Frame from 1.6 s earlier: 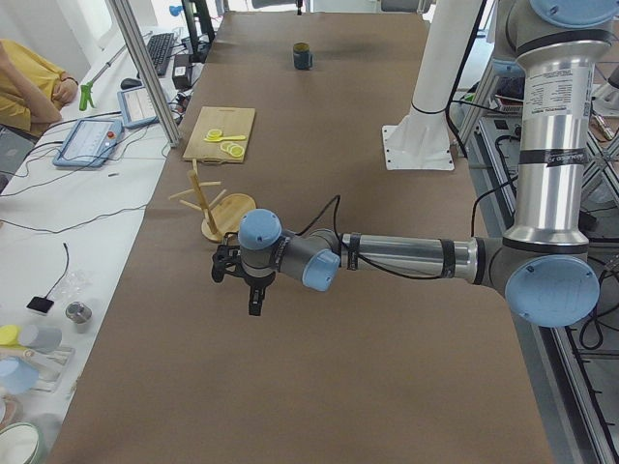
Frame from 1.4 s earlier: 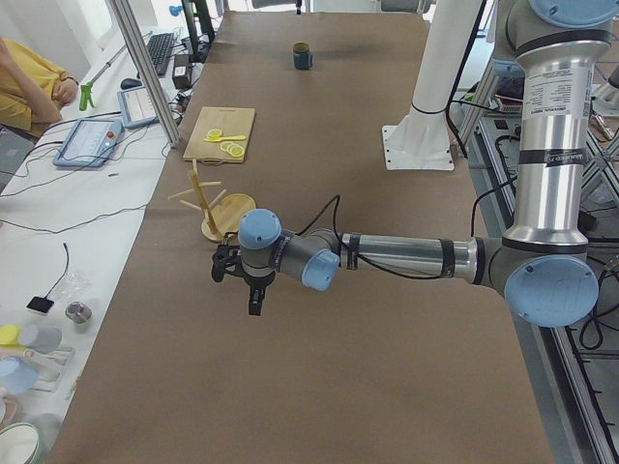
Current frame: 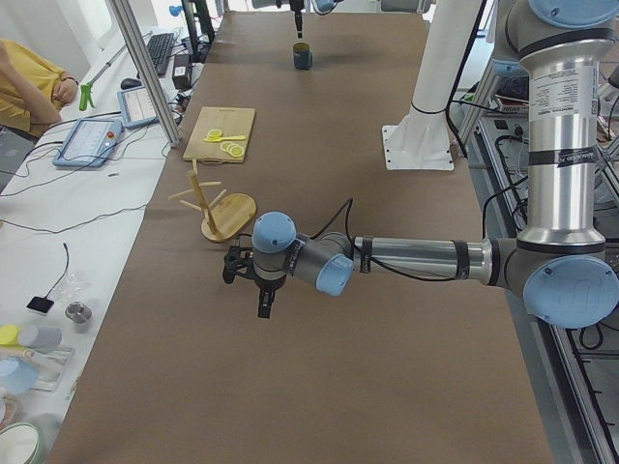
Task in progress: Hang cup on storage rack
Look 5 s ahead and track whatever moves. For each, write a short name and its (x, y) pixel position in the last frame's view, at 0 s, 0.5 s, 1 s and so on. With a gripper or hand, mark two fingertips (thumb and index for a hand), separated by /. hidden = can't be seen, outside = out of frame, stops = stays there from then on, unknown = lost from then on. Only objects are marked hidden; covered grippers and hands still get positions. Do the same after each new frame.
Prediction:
dark blue cup with yellow inside: (303, 56) (303, 56) (303, 56) (303, 56) (303, 56) (303, 56) (301, 57) (303, 78) (306, 108) (309, 132) (307, 135)
robot's left gripper: (265, 312)/(272, 281) (265, 310)/(271, 279) (266, 312)/(272, 281) (266, 311)/(272, 280) (266, 310)/(272, 279) (266, 309)/(272, 279) (265, 309)/(272, 278) (263, 308)/(270, 278) (262, 307)/(269, 277) (262, 305)/(269, 275) (272, 263)/(277, 235)
robot's right gripper: (297, 43)/(297, 36) (291, 50)/(292, 44) (292, 49)/(293, 44) (300, 48)/(300, 43) (304, 51)/(304, 47) (303, 53)/(303, 52) (300, 53)/(300, 53) (302, 90)/(302, 90) (309, 115)/(309, 114) (311, 126)/(312, 126) (303, 121)/(310, 115)

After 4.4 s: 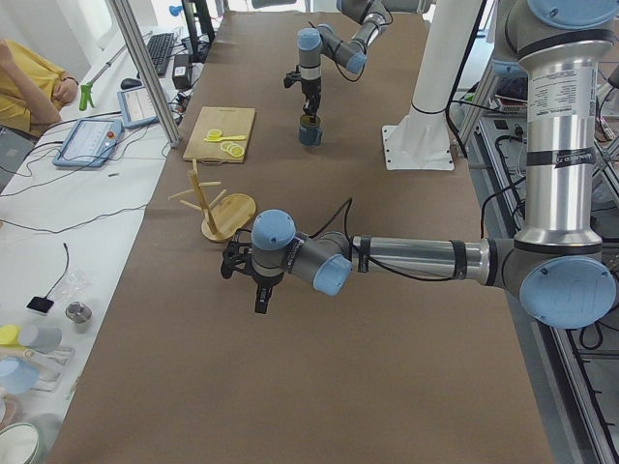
dark blue cup with yellow inside: (309, 130) (307, 135) (307, 135) (307, 135) (307, 135) (307, 135) (307, 135) (307, 135) (307, 131) (308, 127) (277, 125)
robot's left gripper: (262, 306)/(269, 276) (267, 277)/(273, 249) (290, 215)/(296, 191) (303, 163)/(311, 149) (308, 149)/(317, 141) (311, 147)/(320, 139) (309, 146)/(319, 139) (310, 147)/(319, 140) (315, 144)/(318, 142) (316, 139)/(319, 136) (301, 134)/(301, 129)
robot's right gripper: (312, 124)/(312, 124) (306, 127)/(311, 121) (296, 97)/(303, 90) (293, 78)/(296, 70) (293, 66)/(295, 57) (293, 62)/(294, 53) stops

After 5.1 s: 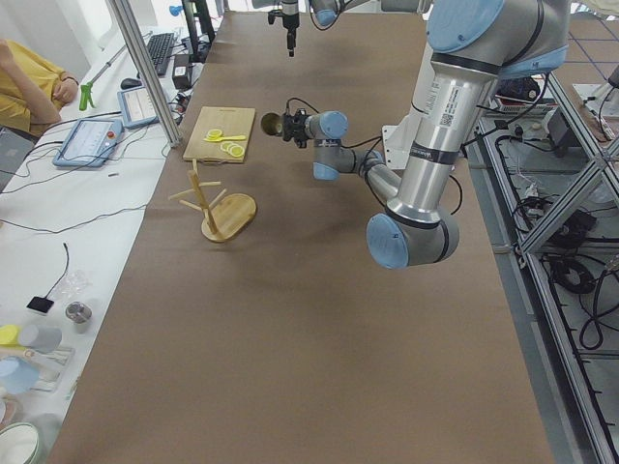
dark blue cup with yellow inside: (273, 125) (244, 129) (216, 133) (205, 142) (204, 150) (202, 157) (201, 162) (200, 166) (199, 170) stops
robot's left gripper: (295, 133)/(296, 128) (257, 131)/(255, 126) (233, 128)/(229, 124) (224, 134)/(219, 132) (220, 138)/(215, 137) (221, 149)/(216, 148) (221, 153)/(216, 153) (224, 155)/(214, 154) (238, 157)/(219, 153) (259, 182)/(244, 165) (256, 233)/(259, 205)
robot's right gripper: (291, 58)/(293, 50) (291, 56)/(293, 48) (290, 54)/(292, 46) (291, 53)/(292, 45) (291, 53)/(293, 45) (291, 53)/(293, 45) (291, 54)/(293, 46) (292, 55)/(294, 47) (292, 55)/(294, 47) (292, 54)/(294, 46) (289, 45)/(290, 37)

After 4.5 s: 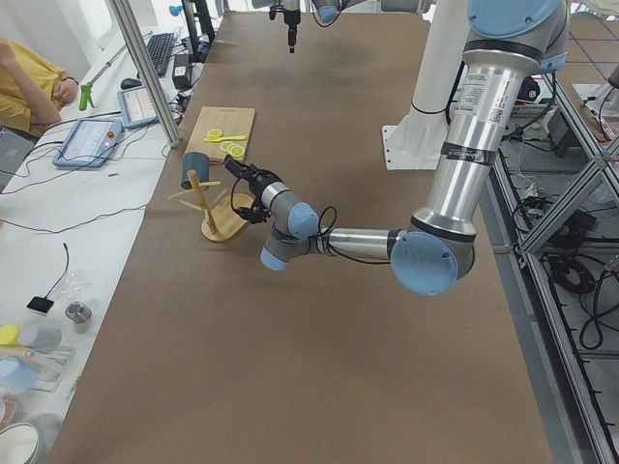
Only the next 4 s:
human hand on the left: (0, 44)/(4, 38) (0, 49)/(2, 42) (0, 53)/(1, 45) (11, 59)/(12, 53) (51, 70)/(56, 72) (81, 79)/(88, 85) (87, 84)/(93, 86) stops
robot's left gripper: (260, 184)/(245, 166) (255, 235)/(259, 207) (233, 291)/(244, 262) (227, 312)/(238, 282) (256, 286)/(260, 256) (289, 307)/(296, 275) (288, 309)/(296, 278) (278, 299)/(285, 268) (280, 291)/(287, 260)
robot's right gripper: (292, 54)/(294, 46) (289, 44)/(290, 36) (292, 26)/(292, 18) (301, 14)/(300, 6) (306, 13)/(306, 5) stops

